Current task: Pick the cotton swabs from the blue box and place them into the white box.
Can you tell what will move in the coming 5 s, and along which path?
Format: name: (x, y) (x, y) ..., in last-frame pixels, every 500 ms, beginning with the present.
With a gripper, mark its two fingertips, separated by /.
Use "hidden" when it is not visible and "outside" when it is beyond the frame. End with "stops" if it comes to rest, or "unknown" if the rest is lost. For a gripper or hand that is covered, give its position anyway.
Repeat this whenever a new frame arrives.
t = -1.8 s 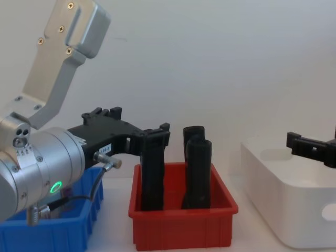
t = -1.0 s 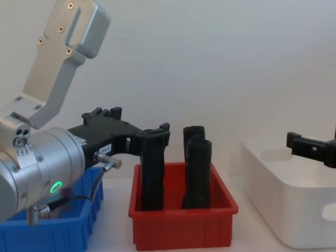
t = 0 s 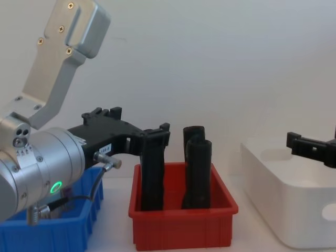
clear swab jar with light blue lid: (47, 207) (47, 207) (47, 207) (47, 207) (47, 207) (47, 207) (47, 207) (47, 207) (50, 198) (69, 175) (91, 149)
left gripper: (166, 131)/(117, 114) (166, 131)/(117, 114) (159, 134)/(111, 118) (135, 142)/(88, 130) (103, 156)/(58, 147) (78, 173)/(34, 166) (68, 186)/(28, 182) (64, 194)/(37, 192) (66, 184)/(41, 181) (85, 159)/(62, 156) (107, 132)/(88, 130)

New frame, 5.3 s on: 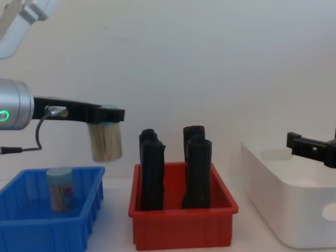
clear swab jar with light blue lid: (105, 133) (133, 127) (161, 121) (178, 117) (180, 117) (182, 117) (182, 117) (181, 116) (179, 116) (175, 113) (179, 109)
left gripper: (121, 115)/(103, 114) (149, 106)/(133, 106) (177, 97)/(163, 98) (194, 91)/(183, 93) (197, 90)/(185, 92) (198, 90)/(186, 92) (198, 90)/(186, 92) (198, 90)/(186, 92) (199, 90)/(186, 92) (200, 90)/(181, 92) (202, 89)/(169, 91)
right gripper: (290, 140)/(335, 132) (288, 140)/(335, 132) (286, 141)/(334, 132) (270, 142)/(317, 131) (232, 145)/(278, 130) (201, 145)/(246, 128) (181, 141)/(224, 123) (164, 136)/(205, 121) (157, 132)/(188, 119) (152, 129)/(177, 118) (156, 126)/(181, 115)

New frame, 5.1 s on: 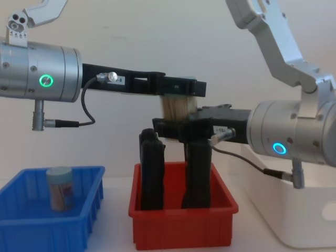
clear swab jar with light blue lid: (180, 109) (215, 104) (277, 109) (323, 122) (332, 139) (331, 197) (331, 212) stops
left gripper: (203, 89)/(167, 90) (203, 89)/(167, 90) (203, 89)/(167, 90) (203, 89)/(167, 90) (203, 89)/(167, 90) (203, 89)/(167, 90) (203, 89)/(167, 90) (203, 89)/(167, 90) (202, 90)/(167, 91) (198, 98)/(162, 96) (188, 118)/(150, 108)
right gripper: (156, 126)/(182, 115) (193, 121)/(217, 111) (254, 123)/(282, 115) (300, 135)/(327, 129) (310, 150)/(335, 145) (304, 155)/(335, 150) (302, 150)/(335, 146) (303, 144)/(335, 140) (304, 141)/(335, 137) (303, 141)/(335, 136) (301, 143)/(335, 137)

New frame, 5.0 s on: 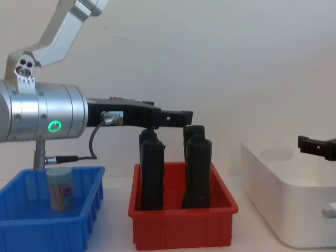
left gripper: (188, 118)/(150, 108) (179, 128)/(135, 113) (172, 129)/(126, 113) (166, 131)/(117, 113) stops
right gripper: (301, 143)/(335, 137) (295, 142)/(335, 134) (293, 141)/(335, 133) (290, 140)/(335, 132) stops

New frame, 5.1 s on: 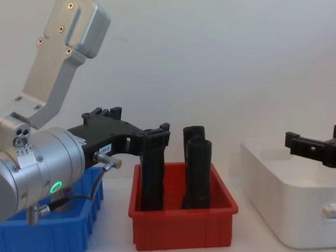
black roll of garbage bags: (198, 181) (198, 181) (198, 181) (198, 181) (198, 181) (198, 181) (200, 169) (203, 151) (206, 132) (237, 118) (275, 110)
right gripper: (289, 140)/(335, 131) (262, 138)/(306, 128) (231, 141)/(269, 127) (202, 152)/(236, 137) (185, 161)/(217, 146) (180, 164)/(206, 150) (183, 151)/(206, 141) (189, 130)/(212, 123) (195, 108)/(217, 104) (225, 93)/(248, 91) (264, 85)/(287, 84)

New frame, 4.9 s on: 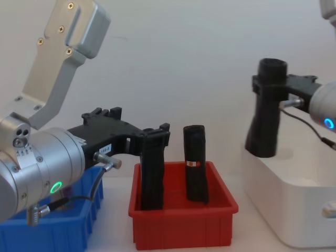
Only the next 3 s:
black roll of garbage bags: (267, 108) (298, 131) (311, 173) (323, 209) stops
right gripper: (255, 83)/(278, 82) (284, 93)/(310, 91) (291, 102)/(324, 97) (287, 106)/(332, 98) stops

